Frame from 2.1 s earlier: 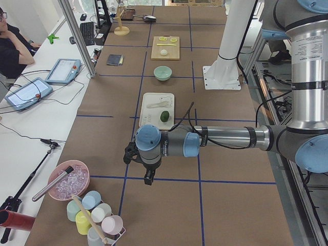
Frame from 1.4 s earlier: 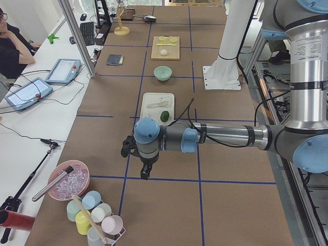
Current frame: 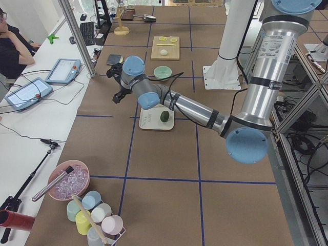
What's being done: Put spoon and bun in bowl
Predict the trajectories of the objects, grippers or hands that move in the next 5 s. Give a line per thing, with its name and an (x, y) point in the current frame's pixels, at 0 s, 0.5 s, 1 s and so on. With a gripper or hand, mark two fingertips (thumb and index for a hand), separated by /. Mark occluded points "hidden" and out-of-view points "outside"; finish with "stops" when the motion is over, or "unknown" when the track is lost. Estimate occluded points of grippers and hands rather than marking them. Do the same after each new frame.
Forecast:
white spoon: (159, 105) (159, 105) (159, 105) (159, 105) (159, 105) (159, 105) (159, 104) (159, 103) (159, 97) (160, 87) (160, 77)
human hand on the left: (1, 25)/(4, 18) (1, 32)/(0, 29) stops
robot's left gripper: (118, 102)/(130, 92) (132, 95)/(140, 85) (145, 100)/(147, 91) (151, 105)/(151, 98) (152, 108)/(152, 102) (152, 107)/(152, 103) (151, 106)/(151, 103) (151, 103)/(151, 103) (151, 98)/(151, 97) (151, 80)/(150, 80) (153, 72)/(153, 71)

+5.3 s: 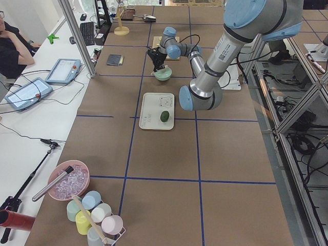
round white bun: hidden hidden hidden hidden hidden (163, 52) (163, 52) (163, 52) (163, 52) (162, 57) (160, 62)
human hand on the left: (1, 34)/(0, 31) (1, 34)/(0, 31) (1, 33)/(0, 31) (1, 33)/(0, 31) (1, 33)/(0, 31) (1, 33)/(0, 31) (1, 33)/(0, 31) (1, 33)/(0, 30) (1, 33)/(0, 30) (11, 29)/(11, 25) (24, 24)/(23, 18)
robot's left gripper: (155, 72)/(154, 71) (156, 74)/(154, 69) (149, 77)/(151, 69) (127, 104)/(137, 95) (129, 153)/(137, 139) (142, 172)/(147, 154) stops
robot's right gripper: (161, 4)/outside (161, 4)/outside (159, 4)/outside (157, 8)/(155, 4) (160, 22)/(158, 18) (165, 38)/(163, 33) (164, 49)/(162, 44) (165, 53)/(163, 48) (164, 52)/(164, 51) (162, 55)/(162, 55) (161, 66)/(161, 65)

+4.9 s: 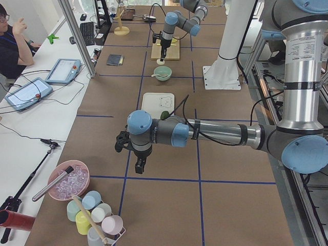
round white bun: (160, 61) (160, 65) (160, 69) (160, 72) stops
human hand on the left: (24, 24)/(23, 18) (24, 23)/(24, 18) (24, 23)/(25, 17) (24, 22)/(26, 17) (22, 22)/(24, 17) (19, 22)/(21, 17) (16, 22)/(19, 16) (11, 21)/(16, 16) (7, 21)/(14, 16) (5, 22)/(9, 16) (2, 24)/(4, 17)
robot's left gripper: (142, 170)/(147, 153) (142, 170)/(147, 153) (141, 170)/(147, 153) (142, 171)/(147, 154) (143, 172)/(148, 155) (146, 172)/(151, 155) (146, 172)/(152, 155) (146, 173)/(152, 156) (148, 175)/(154, 157) stops
robot's right gripper: (161, 62)/(161, 62) (162, 72)/(162, 71) (161, 72)/(161, 66) (150, 58)/(150, 51) (147, 33)/(145, 28) (152, 11)/(149, 7) (162, 4)/outside (164, 4)/outside stops

